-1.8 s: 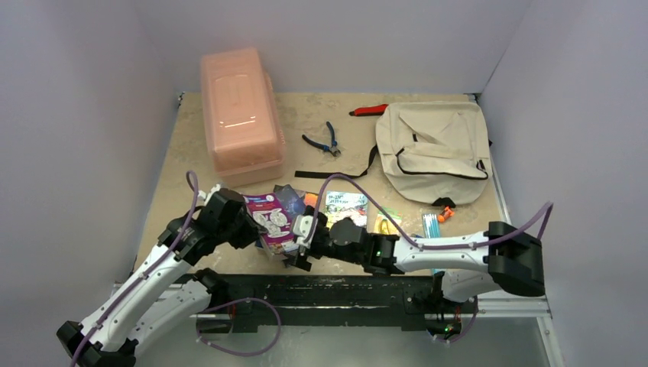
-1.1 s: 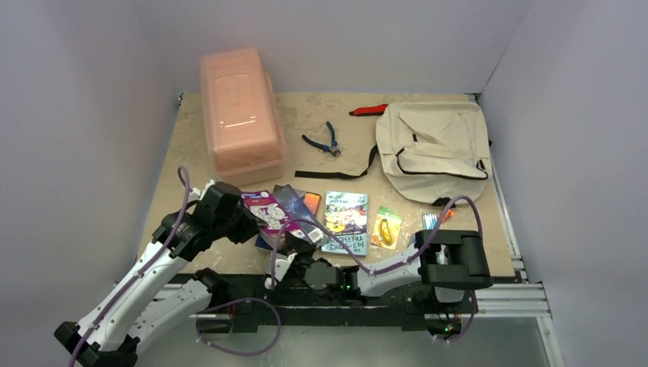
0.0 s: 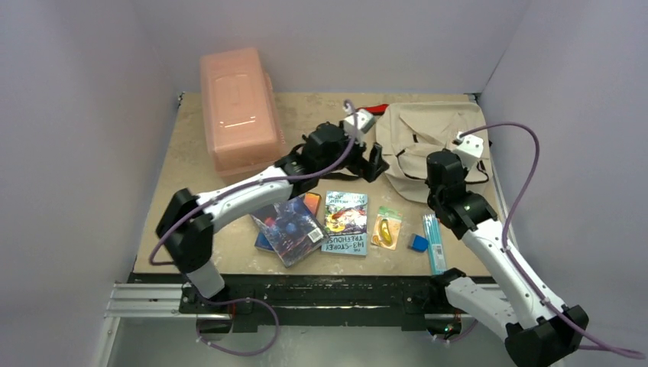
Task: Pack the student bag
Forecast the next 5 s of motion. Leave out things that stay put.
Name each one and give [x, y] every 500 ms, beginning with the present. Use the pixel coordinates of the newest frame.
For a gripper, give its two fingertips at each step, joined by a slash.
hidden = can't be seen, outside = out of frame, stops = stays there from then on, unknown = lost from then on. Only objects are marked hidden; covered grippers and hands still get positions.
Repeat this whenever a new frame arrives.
purple paperback book: hidden [502, 143] [495, 145] [484, 152] [452, 172] [426, 183] [423, 176] [434, 174] [432, 169] [426, 158] [423, 155]
beige backpack: [433, 151] [433, 151] [433, 151] [433, 151] [429, 151] [426, 151] [427, 156] [427, 157] [422, 156] [417, 154] [413, 153]
small orange sharpener: hidden [446, 214] [446, 214] [446, 214] hidden hidden hidden [452, 223] [452, 223] hidden [457, 226]
robot's left gripper: [367, 150]/[388, 165] [417, 154]/[431, 171] [429, 161]/[444, 176] [432, 166]/[436, 168] [429, 151]/[429, 151] [430, 132]/[430, 132] [435, 132]/[435, 132] [434, 133]/[434, 133] [433, 133]/[433, 133] [432, 135]/[432, 135] [426, 130]/[426, 130]
robot's right gripper: [439, 167]/[445, 170] [481, 165]/[488, 169] [477, 167]/[484, 171] [469, 173]/[476, 176] [440, 192]/[446, 195] [420, 191]/[423, 196] [423, 174]/[425, 179] [436, 184]/[436, 188] [432, 170]/[432, 174] [429, 158]/[429, 162] [421, 155]/[423, 166]

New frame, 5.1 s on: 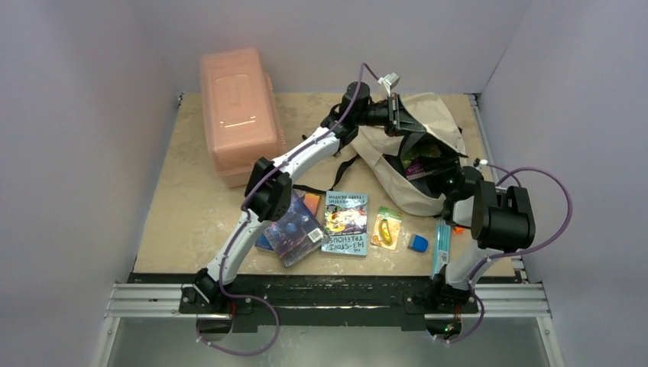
purple paperback book: [422, 155] [419, 151] [415, 148] [414, 152] [414, 162] [413, 163] [412, 163] hidden hidden hidden hidden
robot's left gripper: [426, 130]/[426, 130] [426, 133]/[426, 133] [423, 136]/[423, 136] [417, 133]/[417, 133] [414, 131]/[414, 131] [412, 137]/[412, 137] [390, 157]/[405, 146] [302, 185]/[324, 181] [259, 249]/[281, 235] [276, 256]/[293, 239] [287, 255]/[298, 239]
robot's right gripper: [420, 157]/[423, 169] [416, 156]/[417, 160] [407, 150]/[407, 153] [411, 145]/[414, 160] [416, 161]/[430, 179] [432, 157]/[450, 170] [413, 159]/[435, 164] [341, 189]/[359, 184] [301, 225]/[314, 219] stops

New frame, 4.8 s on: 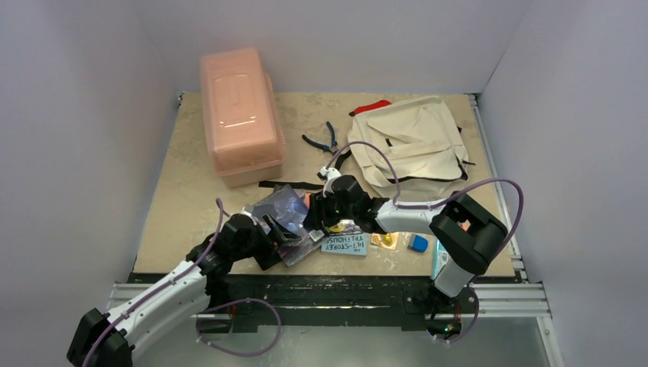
dark glossy book with barcode: [287, 225] [287, 223] [289, 218] [291, 216] [296, 211] [348, 176] hidden hidden [464, 169] [451, 196] [415, 196]
robot's left gripper: [287, 256]/[300, 239] [287, 253]/[293, 246] [291, 240]/[293, 237] [290, 240]/[292, 237] [289, 234]/[294, 229] [256, 181]/[278, 176] [353, 174]/[372, 192] [406, 163]/[421, 184] [406, 166]/[418, 179] [416, 160]/[416, 161] [414, 139]/[414, 139]
robot's right gripper: [304, 224]/[315, 219] [303, 224]/[314, 219] [303, 234]/[320, 213] [298, 261]/[309, 235] [298, 234]/[299, 233] [347, 190]/[352, 188] [429, 157]/[433, 158] [467, 154]/[471, 156] [475, 165]/[480, 167] [463, 190]/[468, 191] [420, 202]/[424, 203]

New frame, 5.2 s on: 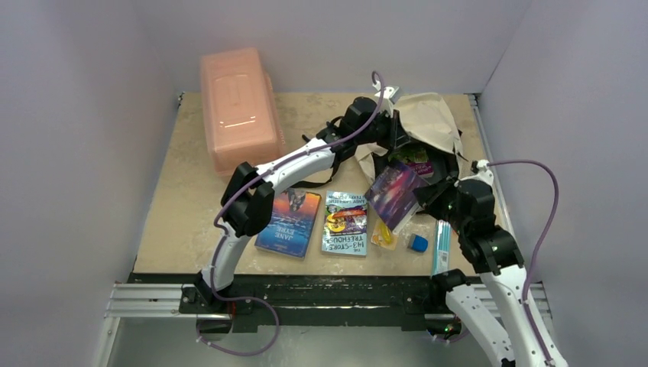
dark glossy book with barcode: [397, 195] [414, 173] [422, 172] [420, 167] [415, 164] [415, 166] [411, 164] [410, 155] [410, 156] [410, 159] hidden
beige backpack: [411, 150] [411, 151] [411, 152] [411, 152] [411, 152] [411, 152] [411, 153] [411, 153] [411, 155] [411, 167] [409, 167]
robot's left gripper: [412, 139]/[412, 139] [412, 142]/[412, 142] [412, 143]/[412, 143] [418, 143]/[418, 143] [417, 143]/[417, 144] [417, 145]/[417, 145] [420, 153]/[420, 153] [421, 151]/[421, 151] [417, 152]/[417, 152] [413, 157]/[413, 157] [402, 161]/[409, 162]
robot's right gripper: [416, 189]/[419, 191] [426, 180]/[426, 183] [453, 171]/[453, 174] [444, 167]/[444, 170] [429, 159]/[434, 175] [422, 165]/[437, 184] [408, 164]/[414, 175] [410, 142]/[415, 157] [409, 166]/[426, 183] [427, 162]/[451, 175] [425, 153]/[451, 162]

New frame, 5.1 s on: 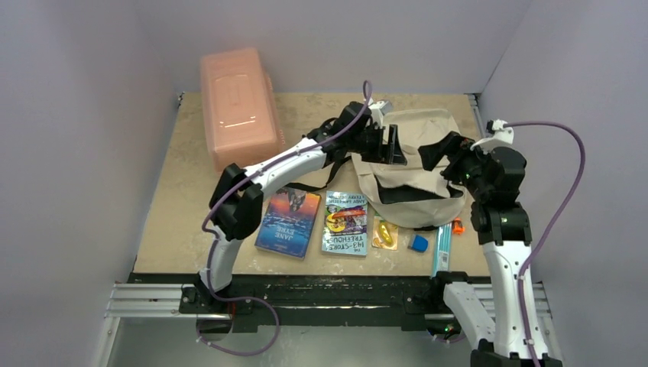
robot's left gripper: [390, 161]/[406, 162] [288, 183]/[314, 187] [246, 226]/[274, 221] [265, 230]/[284, 225] [273, 229]/[279, 227] [276, 223]/[276, 223] [271, 217]/[271, 217] [270, 216]/[270, 216] [270, 219]/[270, 219] [258, 230]/[262, 228] [250, 207]/[276, 196]
robot's right gripper: [421, 147]/[447, 154] [326, 193]/[348, 188] [300, 220]/[318, 216] [301, 222]/[315, 220] [301, 220]/[312, 218] [286, 241]/[306, 219] [294, 223]/[316, 208] [293, 223]/[309, 228] [284, 222]/[292, 232] [291, 225]/[293, 227] [304, 213]/[307, 211]

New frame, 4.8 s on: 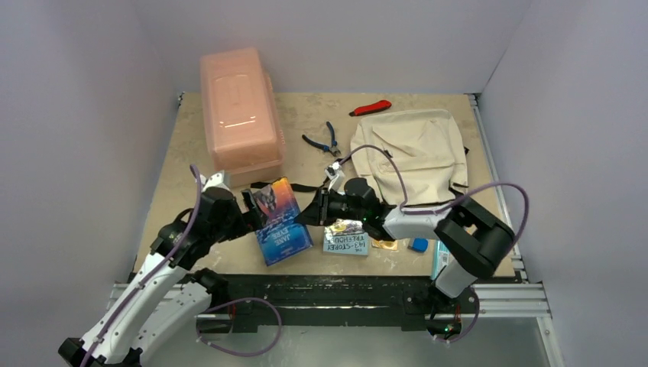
blue and orange Jane Eyre book: [277, 221] [297, 216] [305, 222] [305, 224] [303, 225] [302, 219] [319, 203] [404, 159] [482, 148] [491, 170] [479, 175]
robot's left gripper: [242, 228]/[268, 218] [273, 196]/[297, 178] [284, 210]/[302, 194] [296, 207]/[301, 202] [291, 210]/[296, 206] [288, 210]/[292, 205] [273, 180]/[294, 160] [323, 155]/[345, 159] [407, 192]/[421, 214] [407, 179]/[424, 198] [410, 188]/[424, 205]
robot's right gripper: [297, 219]/[300, 219] [307, 215]/[311, 211] [309, 215]/[313, 210] [306, 220]/[315, 211] [312, 241]/[333, 220] [305, 233]/[314, 225] [328, 214]/[333, 210] [404, 148]/[412, 149] [480, 160]/[488, 164] [490, 181]/[499, 184] [479, 187]/[488, 189]

